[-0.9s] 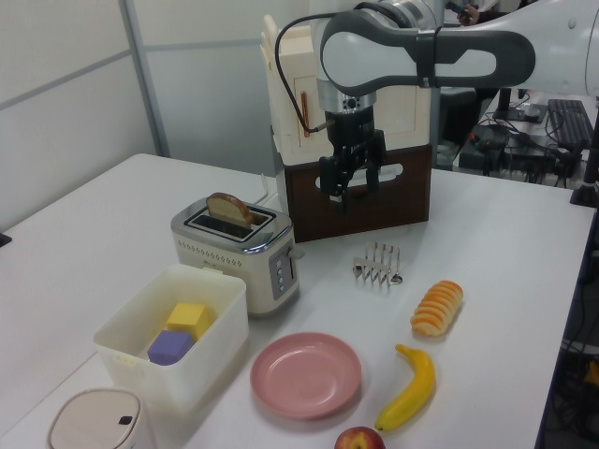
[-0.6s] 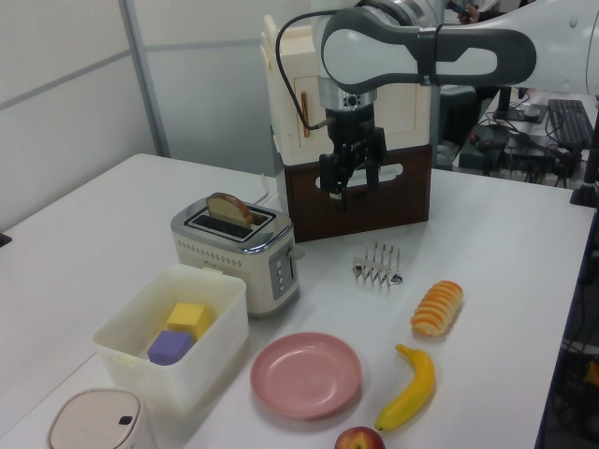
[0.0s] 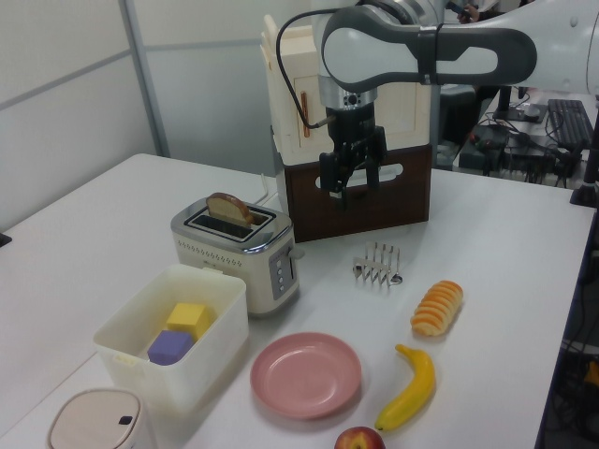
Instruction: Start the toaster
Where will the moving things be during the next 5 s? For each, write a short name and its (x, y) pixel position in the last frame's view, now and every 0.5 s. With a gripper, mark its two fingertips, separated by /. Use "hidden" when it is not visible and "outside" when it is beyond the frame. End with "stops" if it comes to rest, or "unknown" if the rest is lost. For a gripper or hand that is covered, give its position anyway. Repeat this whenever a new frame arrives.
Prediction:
toaster lever: (297, 254) (297, 254) (297, 254) (297, 254) (297, 254) (297, 254) (297, 254) (298, 264) (298, 269) (297, 255) (297, 254)
gripper: (372, 188)/(342, 208) (377, 183)/(346, 203) (376, 184)/(346, 205) (374, 191)/(344, 212) (358, 197)/(328, 218) (325, 217)/(314, 226) (296, 243)/(296, 243) (294, 265)/(294, 266) (296, 270)/(296, 270) (303, 243)/(303, 243) (333, 224)/(322, 235)

